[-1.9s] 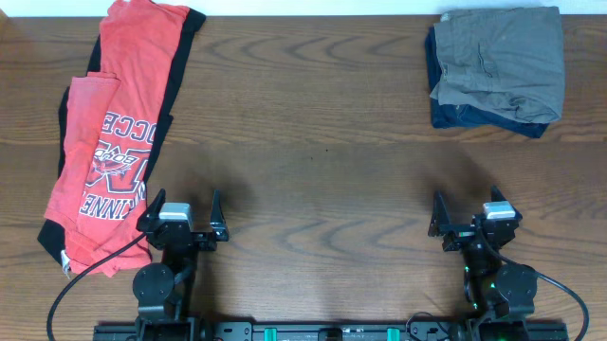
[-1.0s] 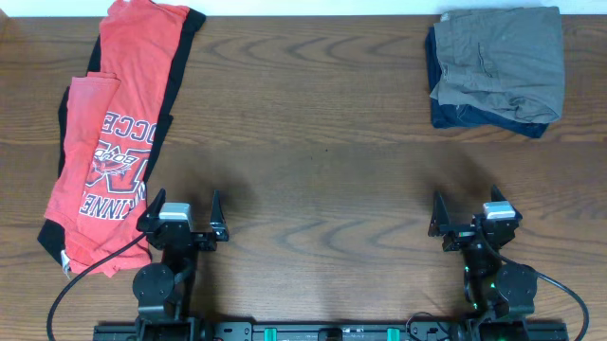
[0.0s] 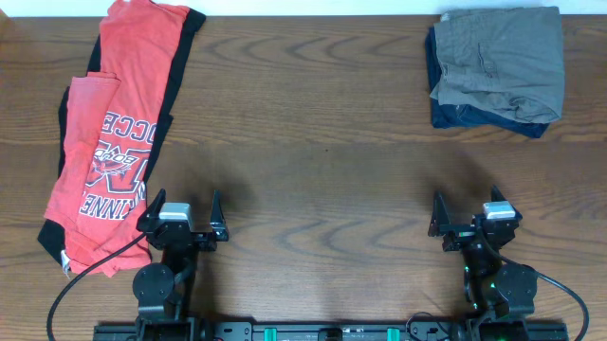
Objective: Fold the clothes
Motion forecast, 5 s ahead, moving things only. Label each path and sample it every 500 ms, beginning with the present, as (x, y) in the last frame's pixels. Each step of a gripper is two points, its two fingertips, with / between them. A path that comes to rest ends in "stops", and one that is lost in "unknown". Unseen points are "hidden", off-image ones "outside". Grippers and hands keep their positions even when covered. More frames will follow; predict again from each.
robot's left gripper: (166, 190)/(217, 192) (166, 190)/(217, 192) (166, 190)/(217, 192) (166, 190)/(217, 191) (167, 184)/(219, 188) (163, 172)/(216, 175) (156, 158)/(210, 159) (158, 137)/(211, 142) (80, 142)/(127, 122) (44, 186)/(86, 160) (30, 204)/(70, 181)
robot's right gripper: (436, 192)/(487, 186) (436, 192)/(487, 186) (436, 192)/(487, 186) (437, 190)/(490, 184) (438, 188)/(492, 182) (442, 180)/(497, 174) (426, 138)/(480, 123) (405, 122)/(450, 108) (397, 129)/(439, 116) (386, 140)/(424, 129) (377, 146)/(413, 134)

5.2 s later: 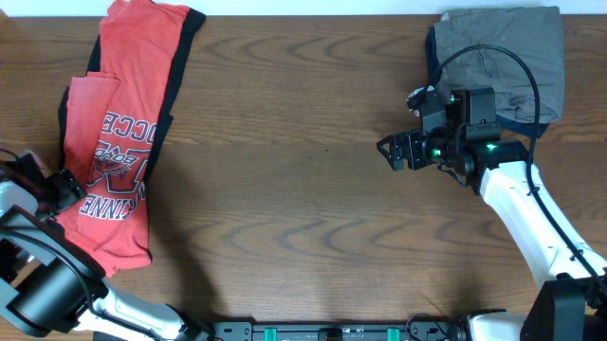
red soccer T-shirt: (116, 138) (117, 138) (119, 135) (153, 126) (284, 147) (287, 147) (293, 139) (296, 136) (310, 118) (340, 74) (437, 165)
robot's left gripper: (51, 209)/(83, 190) (71, 201)/(75, 198) (67, 171)/(67, 170) (214, 102)/(215, 102) (358, 113)/(359, 114) (365, 89)/(366, 89) (362, 39)/(363, 40) (358, 34)/(359, 35) (313, 15)/(314, 15) outside (130, 64)/(131, 65)
robot's right gripper: (378, 145)/(412, 134) (378, 145)/(412, 134) (379, 145)/(411, 134) (396, 128)/(426, 124) (459, 114)/(485, 120) (449, 125)/(473, 130) (377, 131)/(401, 125) (326, 127)/(358, 123) (356, 129)/(356, 129) (423, 62)/(423, 62) (472, 71)/(472, 71)

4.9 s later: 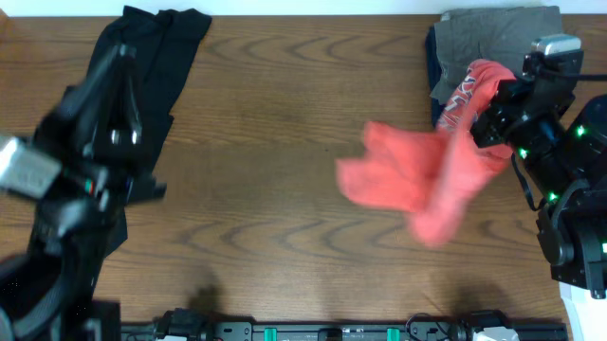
red soccer T-shirt: (436, 163) (438, 174) (398, 149) (388, 148) (382, 147) (379, 146) (378, 146) (378, 146) (374, 139) (335, 137) (320, 137)
robot's left gripper: (122, 47)/(124, 47) (197, 69)/(199, 69) (227, 85)/(228, 85) (243, 95)/(244, 95) (304, 95)/(308, 97) (327, 105)/(347, 121) (319, 98)/(343, 111) (324, 109)/(327, 110) (300, 71)/(301, 71) (259, 30)/(260, 31) (247, 27)/(248, 28)
robot's right gripper: (477, 68)/(477, 68) (423, 69)/(423, 69) (375, 31)/(375, 31) (350, 47)/(391, 45) (422, 68)/(468, 72) (435, 85)/(481, 91) (434, 89)/(480, 95) (430, 95)/(474, 101) (423, 95)/(464, 99) (366, 118)/(402, 112) (363, 139)/(392, 129)

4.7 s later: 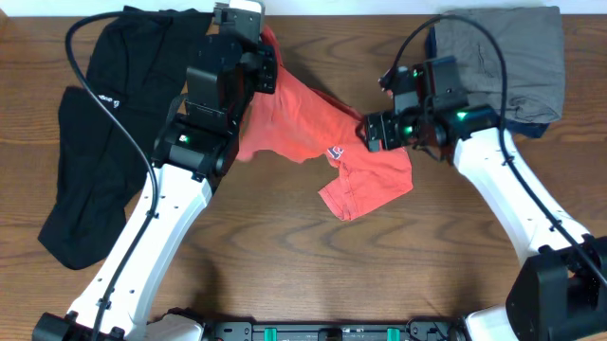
red soccer T-shirt: (320, 136) (320, 137) (320, 137) (319, 134) (308, 107) (282, 129) (275, 153) (272, 167) stops
robot's left gripper: (252, 28)/(253, 28) (243, 25)/(244, 26) (236, 30)/(237, 30) (236, 31)/(237, 32) (164, 31)/(165, 31) (153, 71)/(155, 71) (155, 108)/(156, 108) (130, 111)/(131, 111) (136, 112)/(138, 112) stops
robot's right gripper: (356, 134)/(390, 125) (367, 139)/(393, 129) (362, 134)/(386, 124) (368, 118)/(368, 118) (397, 74)/(397, 74) (419, 96)/(419, 96) (385, 156)/(401, 151) (398, 146)/(429, 143) (386, 165)/(402, 165) (375, 157)/(380, 156) (400, 158)/(400, 158)

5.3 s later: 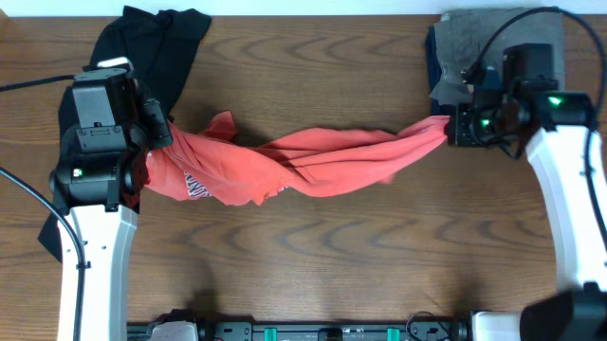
red soccer T-shirt: (275, 165) (271, 167) (271, 169) (270, 170) (269, 170) (267, 170) (270, 170) (273, 168) (273, 168) (276, 164) (279, 114)
robot's left gripper: (137, 112)/(138, 112) (137, 112)/(138, 112) (140, 113)/(142, 113) (144, 120)/(145, 119) (149, 126)/(150, 125) (148, 124)/(150, 124) (148, 124)/(150, 124) (148, 123)/(149, 123) (148, 123)/(149, 123) (146, 110)/(147, 110) (111, 45)/(112, 45)
robot's right gripper: (445, 129)/(445, 129) (410, 127)/(410, 127) (361, 123)/(380, 120) (377, 148)/(396, 146) (377, 148)/(377, 148) (331, 133)/(339, 131) (340, 125)/(363, 122) (366, 116)/(384, 115) (364, 120)/(375, 119) (384, 105)/(384, 105) (498, 29)/(498, 29)

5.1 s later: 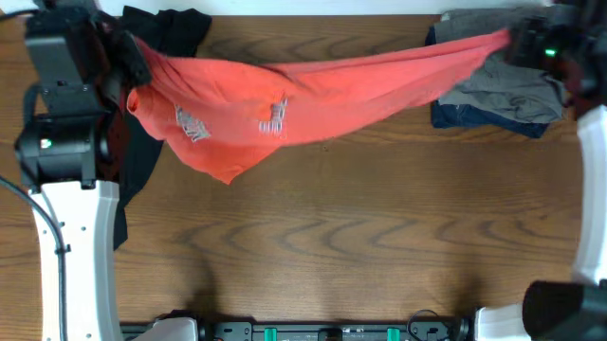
red soccer T-shirt: (280, 102) (294, 117) (309, 132) (325, 144) (335, 148) stops
robot's left gripper: (103, 35)/(104, 34) (84, 48)/(85, 47) (76, 85)/(78, 84) (143, 77)/(144, 77) (179, 93)/(181, 93) (163, 109)/(199, 103) (213, 159)/(245, 158) (226, 165)/(252, 166) (235, 169)/(244, 170) (237, 167)/(240, 167) (234, 148)/(235, 148)
robot's right gripper: (520, 27)/(520, 27) (569, 33)/(569, 33) (570, 40)/(570, 40) (548, 52)/(548, 52) (508, 63)/(508, 63) stops

